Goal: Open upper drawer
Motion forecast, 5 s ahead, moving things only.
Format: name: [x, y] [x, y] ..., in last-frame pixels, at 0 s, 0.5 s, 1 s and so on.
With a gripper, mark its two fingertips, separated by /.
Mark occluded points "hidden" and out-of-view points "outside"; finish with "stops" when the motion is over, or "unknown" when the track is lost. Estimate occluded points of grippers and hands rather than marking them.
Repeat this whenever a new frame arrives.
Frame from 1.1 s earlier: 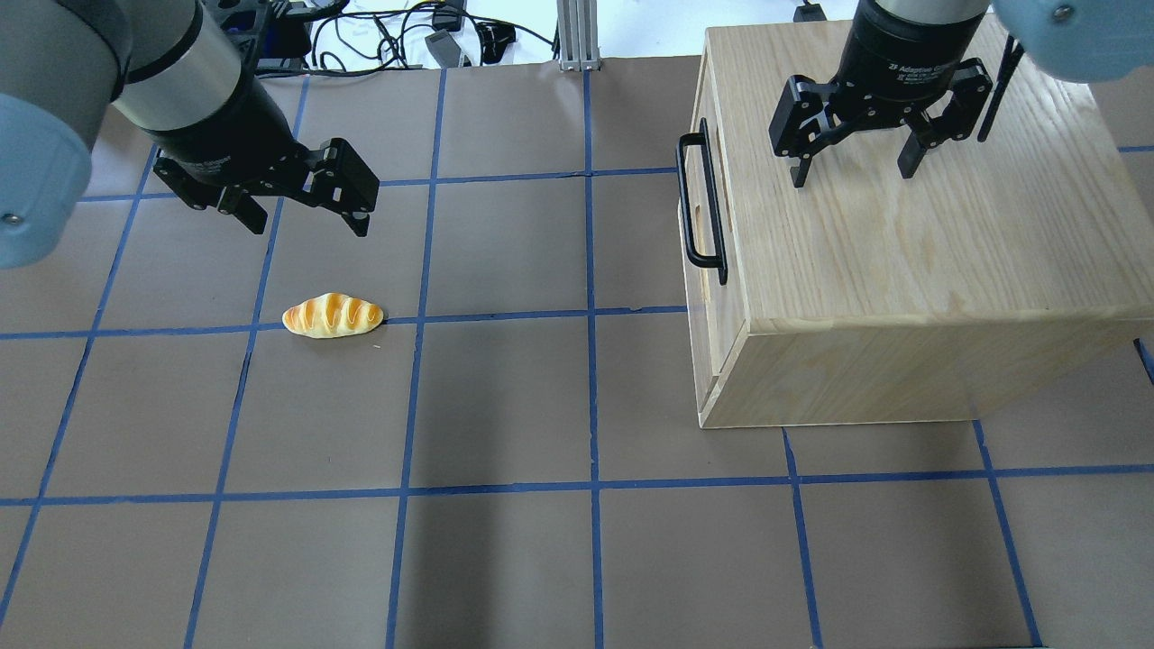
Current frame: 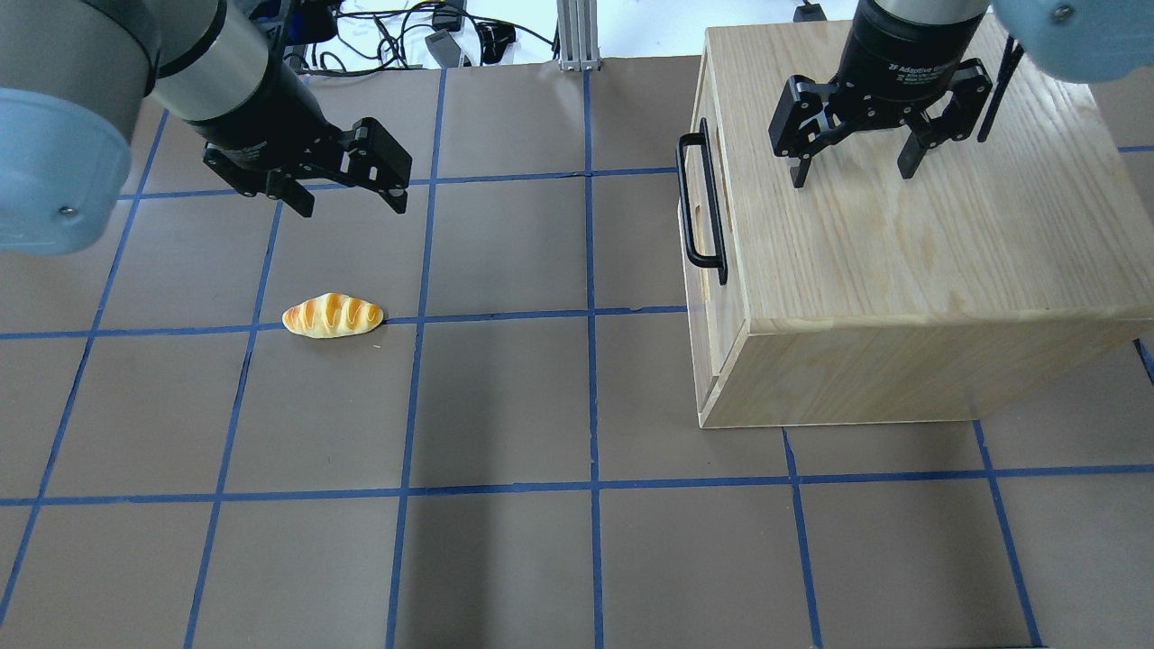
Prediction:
robot's left gripper: [310, 208]/[396, 206] [434, 180]/[510, 167] [551, 189]/[622, 162] [596, 209]/[666, 178] [615, 215]/[685, 184] [622, 220]/[692, 189] [623, 225]/[692, 196] [619, 224]/[689, 197] [605, 223]/[676, 200] [599, 223]/[671, 202] [593, 226]/[665, 205]

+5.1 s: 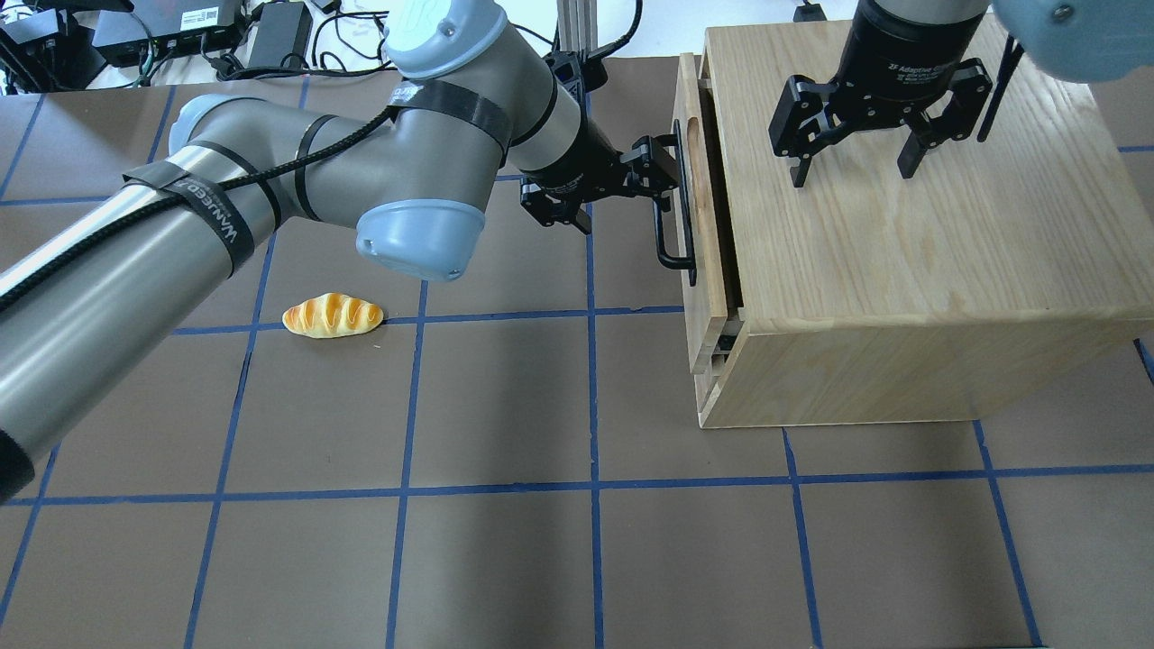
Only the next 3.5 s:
wooden drawer with black handle: [705, 213] [696, 213] [686, 213] [680, 213] stops
robot's left gripper: [591, 227]/[664, 206] [575, 229]/[647, 209] [555, 231]/[627, 212] [543, 232]/[614, 212] [526, 237]/[598, 218] [518, 236]/[590, 217] [480, 232]/[554, 213] [298, 218]/[388, 210]

